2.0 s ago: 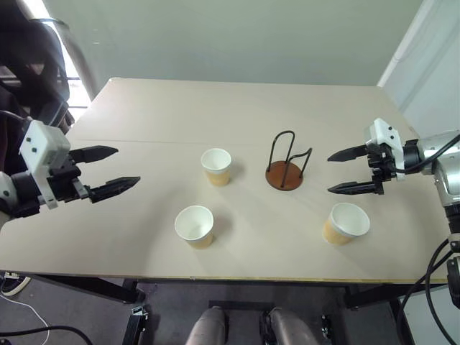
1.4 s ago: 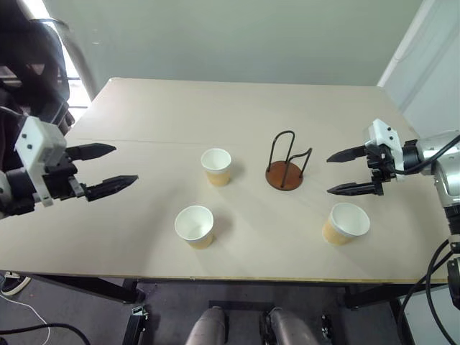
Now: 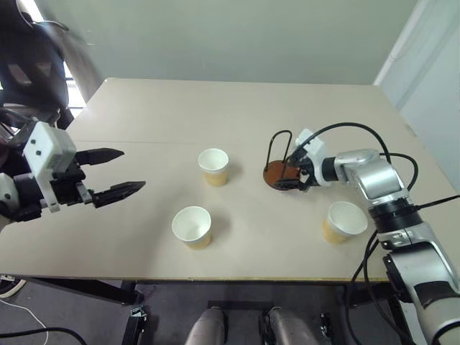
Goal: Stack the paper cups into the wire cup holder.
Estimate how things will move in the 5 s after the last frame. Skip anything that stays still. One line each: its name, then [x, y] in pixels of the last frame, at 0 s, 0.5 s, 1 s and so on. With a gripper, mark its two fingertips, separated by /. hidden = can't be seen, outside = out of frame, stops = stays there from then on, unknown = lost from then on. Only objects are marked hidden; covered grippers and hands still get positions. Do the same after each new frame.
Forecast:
wire cup holder with wooden base: [283, 167] [283, 170] [271, 198] [260, 223] [258, 225] [259, 225] stops
yellow and white paper cup: [345, 224] [345, 224] [343, 222] [341, 221] [341, 221] [341, 221] [345, 224] [345, 224] [347, 224] [343, 218] [335, 188]
left gripper: [124, 153]/[146, 182] [122, 153]/[144, 182] [121, 153]/[143, 182] [122, 151]/[143, 181] [121, 151]/[142, 180] [123, 150]/[144, 180] [133, 142]/[152, 174] [162, 138]/[167, 178] [179, 151]/[181, 191] [191, 166]/[192, 209] [187, 165]/[189, 208]
right gripper: [283, 162]/[275, 185] [281, 171]/[278, 181] [271, 204]/[271, 209] [263, 232]/[266, 240] [262, 235]/[267, 249] [281, 232]/[289, 252] [314, 202]/[321, 222] [353, 210]/[362, 239] [343, 213]/[355, 254] [341, 217]/[348, 251] [343, 190]/[337, 213]

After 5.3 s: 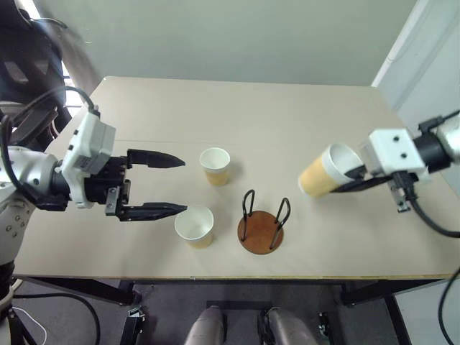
yellow and white paper cup: [330, 170] [301, 175] [278, 192] [268, 207] [264, 218] [263, 218] [266, 219] stops
yellow and white paper cup: [195, 227] [195, 227] [194, 226] [193, 226] [193, 226] [193, 226] [195, 227] [196, 229] [197, 231] [198, 234] [214, 169]
left gripper: [185, 164]/[188, 208] [182, 168]/[186, 212] [178, 172]/[183, 217] [176, 172]/[181, 218] [179, 196]/[178, 240] [205, 208]/[195, 247] [206, 208]/[193, 246] [202, 210]/[191, 244] [199, 223]/[192, 244] [195, 236]/[194, 244] [209, 175]/[208, 181]
right gripper: [345, 174]/[331, 191] [316, 179]/[306, 196] [290, 194]/[286, 210] [278, 196]/[285, 215] [294, 170]/[308, 196] [341, 168]/[352, 211] [354, 165]/[361, 210] [357, 162]/[363, 208] [354, 162]/[358, 208] [350, 162]/[353, 208] [353, 158]/[356, 204]

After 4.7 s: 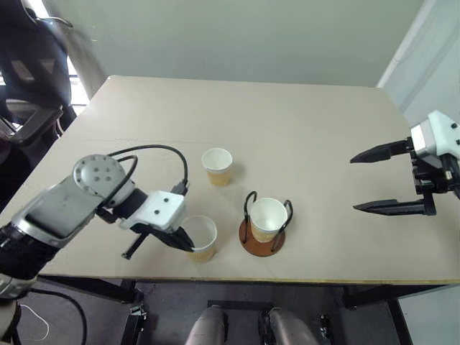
wire cup holder with wooden base: [262, 227] [266, 226] [272, 233] [271, 227] [272, 229] stops
yellow and white paper cup: [267, 219] [271, 218] [277, 225] [276, 220] [277, 222] stops
yellow and white paper cup: [198, 239] [224, 122] [280, 155] [285, 193] [278, 193] [280, 197] [280, 204] [280, 214] [282, 218] stops
yellow and white paper cup: [217, 167] [221, 167] [224, 170] [226, 167] [228, 168] [228, 168] [228, 168] [229, 168] [231, 168] [225, 164] [226, 140]
left gripper: [195, 247]/[193, 252] [218, 128]/[218, 134] [267, 160]/[266, 167] [272, 198]/[270, 203] [267, 198]/[264, 203] [270, 201]/[268, 206] [251, 178]/[247, 192] [224, 153]/[218, 176] [224, 160]/[216, 183] [224, 170]/[225, 175] [218, 142]/[224, 152]
right gripper: [349, 162]/[353, 207] [355, 156]/[357, 201] [402, 153]/[401, 211] [396, 163]/[392, 219] [396, 162]/[390, 217] [392, 165]/[386, 219] [388, 163]/[383, 215] [381, 160]/[379, 211] [377, 161]/[376, 212] [379, 165]/[377, 216] [382, 163]/[379, 214]

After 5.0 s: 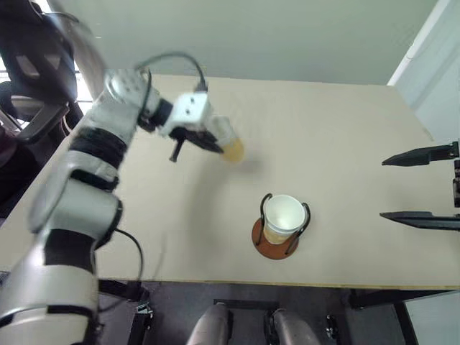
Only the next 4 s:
wire cup holder with wooden base: [276, 230] [276, 230] [276, 230] [276, 230] [275, 227] [275, 225] [273, 225] [269, 224] [270, 223]
yellow and white paper cup: [281, 222] [281, 222] [281, 222] [281, 222] [280, 219] [280, 217] [279, 217] [272, 216] [274, 215]
yellow and white paper cup: [282, 218] [282, 218] [282, 218] [282, 217] [282, 215] [282, 213] [280, 213] [273, 212] [275, 211]
yellow and white paper cup: [226, 140] [273, 164] [285, 179] [282, 190] [281, 194] [281, 196] [281, 208] [274, 207] [275, 206]
left gripper: [218, 142]/[224, 152] [257, 159]/[262, 178] [270, 174]/[273, 193] [271, 186]/[271, 202] [271, 190]/[270, 205] [274, 190]/[269, 205] [271, 179]/[253, 198] [200, 144]/[196, 166] [149, 167]/[155, 187]
right gripper: [382, 163]/[379, 214] [385, 169]/[383, 221] [387, 174]/[384, 228] [389, 177]/[384, 231] [393, 176]/[387, 230] [411, 176]/[404, 235] [404, 173]/[397, 229] [376, 163]/[373, 207] [351, 149]/[354, 188]

